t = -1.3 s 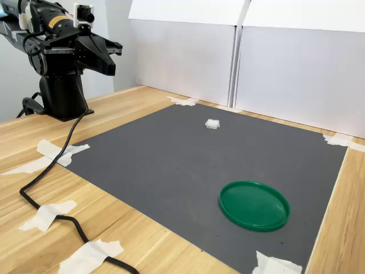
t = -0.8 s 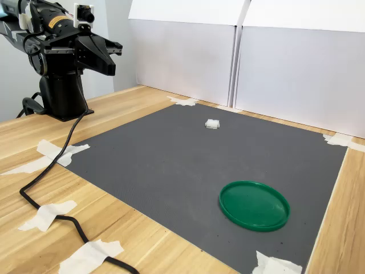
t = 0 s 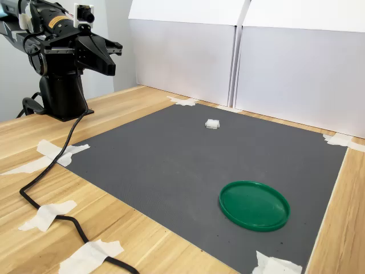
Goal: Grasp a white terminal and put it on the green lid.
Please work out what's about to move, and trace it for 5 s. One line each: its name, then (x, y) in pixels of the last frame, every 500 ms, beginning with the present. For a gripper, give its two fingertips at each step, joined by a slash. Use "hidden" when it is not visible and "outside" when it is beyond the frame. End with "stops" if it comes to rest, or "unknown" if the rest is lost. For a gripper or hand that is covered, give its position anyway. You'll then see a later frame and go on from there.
gripper: (113, 71)/(113, 71) (114, 79)/(114, 79) (117, 76)/(117, 76) (141, 57)/(137, 59) (157, 54)/(137, 64) (165, 68)/(149, 79) (193, 82)/(184, 93) (215, 98)/(205, 111) (215, 111)/(203, 123) (216, 118)/(206, 131) (213, 123)/(208, 130)

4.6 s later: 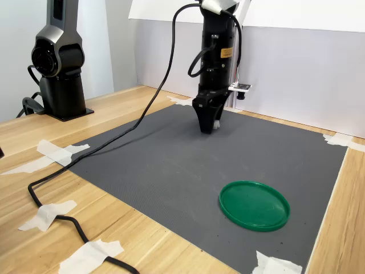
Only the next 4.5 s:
white terminal: (212, 124) (211, 125) (217, 117) (218, 121) (212, 147) (228, 170) (244, 193) (250, 202) stops
gripper: (215, 119)/(206, 131) (213, 123)/(209, 129) (214, 119)/(210, 125) (223, 114)/(217, 120) (216, 151)/(206, 159) (253, 184)/(244, 196) (254, 188)/(245, 206) (267, 155)/(256, 174) (213, 51)/(213, 51) (129, 48)/(129, 48)

